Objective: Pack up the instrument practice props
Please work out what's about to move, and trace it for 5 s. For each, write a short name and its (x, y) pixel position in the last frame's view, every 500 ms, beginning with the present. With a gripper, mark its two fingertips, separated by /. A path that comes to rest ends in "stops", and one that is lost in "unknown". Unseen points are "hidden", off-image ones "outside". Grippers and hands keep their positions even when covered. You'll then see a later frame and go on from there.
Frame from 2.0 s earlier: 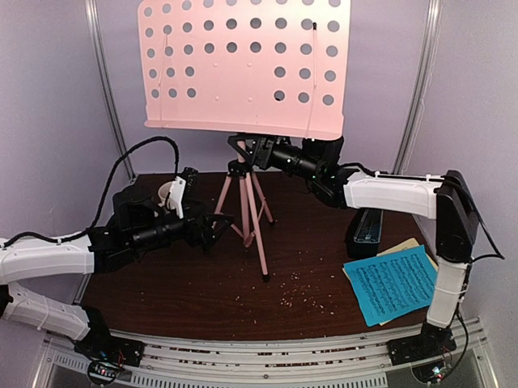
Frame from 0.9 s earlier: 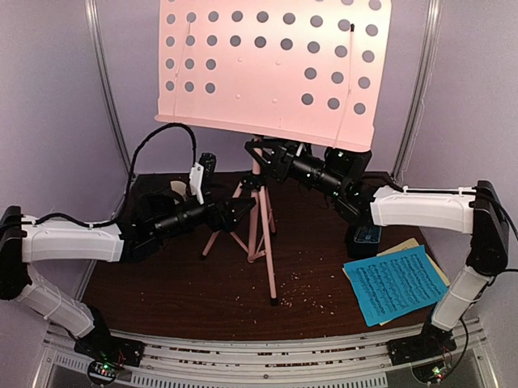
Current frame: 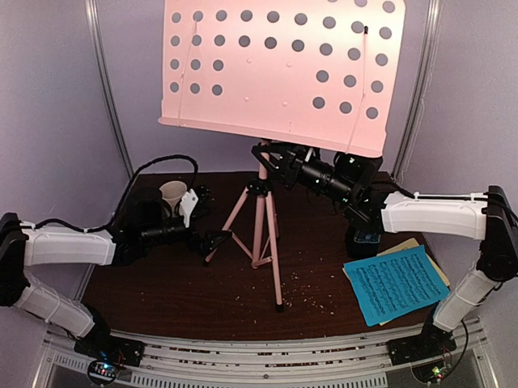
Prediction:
pink music stand: (274, 134) (277, 133) (276, 133) (283, 133) (286, 134) (277, 155) (265, 191) (258, 217) (255, 232) (247, 238) (248, 234)
left gripper: (232, 233)/(226, 240) (228, 253)/(221, 250) (226, 254)/(218, 251) (228, 257)/(221, 254) (230, 263)/(223, 260) (216, 279)/(210, 274) (196, 296)/(192, 290) (189, 305)/(185, 299) (189, 309)/(185, 303) (189, 305)/(185, 299) (196, 299)/(194, 293)
right gripper: (253, 150)/(259, 145) (255, 151)/(261, 146) (256, 151)/(261, 146) (256, 156)/(261, 150) (256, 158)/(261, 152) (252, 171)/(258, 164) (245, 200)/(252, 193) (242, 223)/(251, 215) (245, 236)/(252, 228) (247, 247)/(251, 235) (257, 252)/(259, 237)

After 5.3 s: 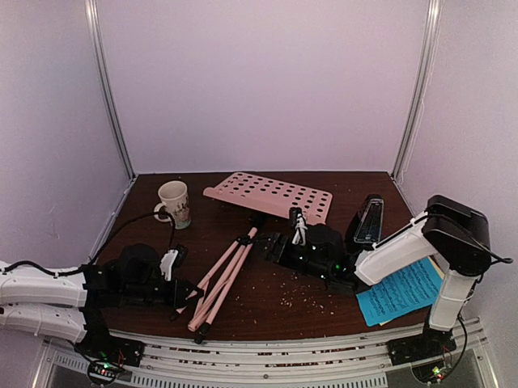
pink music stand: (252, 233) (252, 233) (252, 233) (252, 233) (252, 233) (253, 234) (253, 234) (253, 234) (250, 231) (254, 231) (272, 234)
left gripper: (201, 297)/(202, 290) (215, 298)/(219, 288) (227, 304)/(233, 290) (224, 314)/(233, 298) (219, 313)/(231, 295) (228, 308)/(238, 292) (224, 300)/(233, 286) (222, 301)/(232, 288) (223, 312)/(236, 295) (219, 312)/(233, 293) (233, 304)/(245, 286)
right gripper: (265, 254)/(266, 238) (291, 247)/(289, 229) (317, 242)/(313, 223) (327, 251)/(322, 231) (328, 254)/(324, 233) (328, 254)/(325, 233) (328, 254)/(325, 233) (327, 255)/(324, 234) (326, 255)/(322, 234) (327, 254)/(323, 233) (335, 247)/(331, 226)

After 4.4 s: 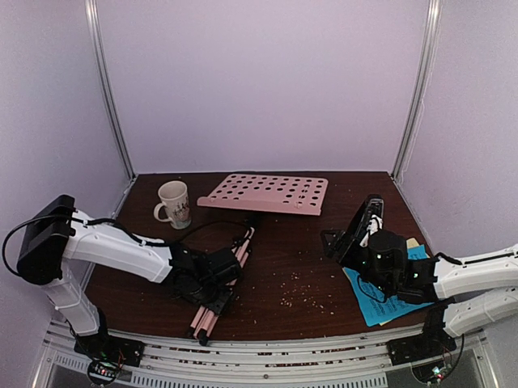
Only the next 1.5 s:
pink music stand: (252, 231) (272, 234) stops
left gripper: (218, 312)/(231, 293) (232, 310)/(245, 293) (235, 248)/(243, 227) (177, 179)/(176, 167)
right gripper: (326, 255)/(322, 234) (333, 251)/(329, 230) (349, 211)/(346, 189) (386, 191)/(389, 173)

